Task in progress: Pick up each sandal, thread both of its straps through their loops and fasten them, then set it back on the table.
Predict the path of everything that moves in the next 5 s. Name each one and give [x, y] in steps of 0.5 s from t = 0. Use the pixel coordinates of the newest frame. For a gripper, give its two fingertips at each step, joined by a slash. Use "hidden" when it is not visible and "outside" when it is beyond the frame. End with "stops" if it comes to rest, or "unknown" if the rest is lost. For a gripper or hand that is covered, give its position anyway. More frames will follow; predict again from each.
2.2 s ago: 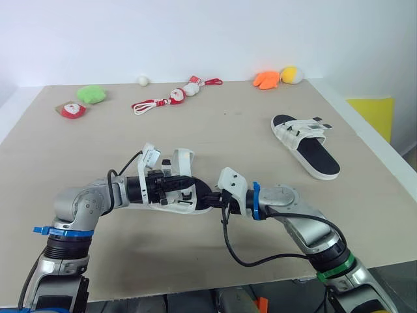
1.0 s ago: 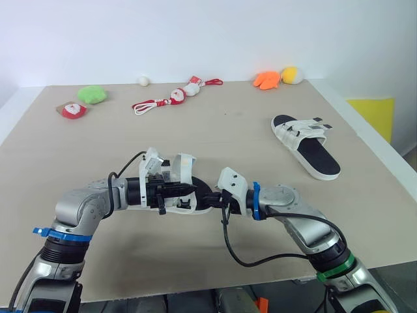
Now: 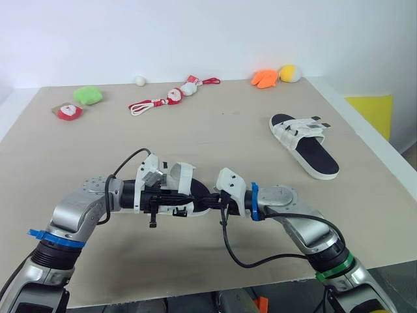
left gripper: [194, 198]/[193, 201] [195, 197]/[194, 200] [196, 196]/[195, 198] [197, 195]/[195, 197] [197, 194]/[195, 197] [190, 192]/[193, 205] [182, 188]/[190, 216] [192, 186]/[195, 197] [196, 191]/[194, 194] [186, 204]/[186, 211] [163, 206]/[169, 230]

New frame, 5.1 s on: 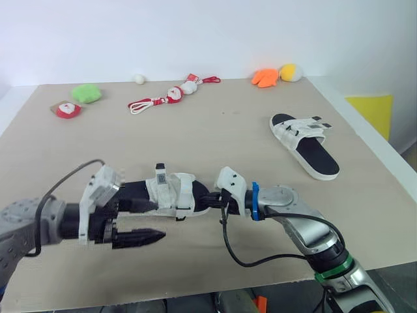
white sandal with black insole: [156, 196] [156, 196] [163, 189] [161, 190] [159, 192] stops
left gripper: [158, 206]/[166, 234] [174, 213]/[187, 240] [175, 206]/[192, 226] [180, 235]/[186, 244] [184, 252]/[185, 257] [178, 260]/[182, 278] [145, 203]/[150, 242] [168, 223]/[164, 253] [188, 231]/[180, 256] [194, 240]/[190, 252] [197, 225]/[196, 231]

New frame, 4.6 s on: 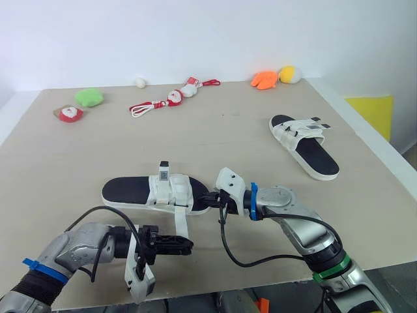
left gripper: [194, 244]/[192, 251] [198, 220]/[197, 226] [198, 180]/[199, 185] [195, 170]/[196, 175] [191, 159]/[193, 164] [188, 152]/[191, 157] [188, 156]/[191, 161] [188, 161]/[191, 165] [187, 160]/[190, 168] [181, 152]/[188, 167] [176, 143]/[185, 166]

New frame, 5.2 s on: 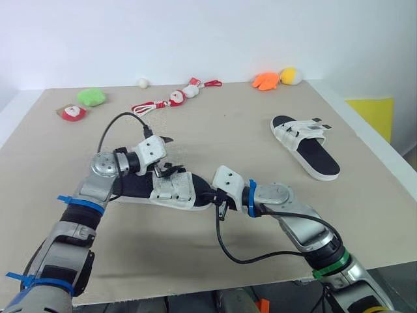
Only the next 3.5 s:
white sandal with black insole: [161, 188] [161, 190] [161, 191] [140, 178] [120, 166] [79, 163] [76, 161] [76, 161]
left gripper: [173, 140]/[184, 166] [147, 164]/[147, 194] [176, 162]/[171, 190] [153, 151]/[156, 173] [130, 141]/[141, 156] [75, 131]/[88, 142] [51, 137]/[78, 162] [108, 167]/[128, 192]
right gripper: [200, 194]/[202, 199] [200, 194]/[202, 199] [205, 186]/[208, 192] [218, 158]/[215, 172] [231, 130]/[222, 152] [219, 134]/[211, 158] [225, 133]/[217, 156] [261, 163]/[251, 182]

